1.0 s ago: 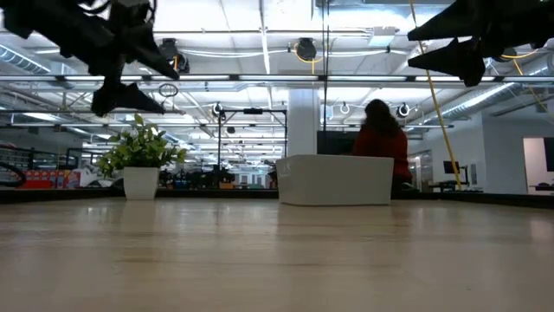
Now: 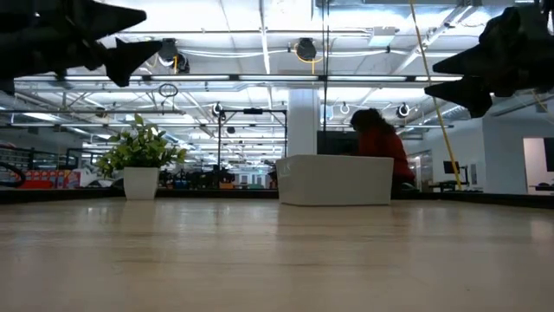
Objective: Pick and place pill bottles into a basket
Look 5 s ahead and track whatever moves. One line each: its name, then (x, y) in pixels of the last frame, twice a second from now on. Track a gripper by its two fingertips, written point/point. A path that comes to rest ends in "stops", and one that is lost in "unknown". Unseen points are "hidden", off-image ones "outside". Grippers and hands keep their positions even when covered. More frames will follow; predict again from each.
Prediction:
robot's left gripper: (163, 44)/(145, 15) (147, 45)/(119, 17) (138, 38)/(109, 12) (136, 48)/(103, 21) stops
robot's right gripper: (426, 61)/(420, 82) (444, 76)/(436, 92) (429, 69)/(421, 89) stops

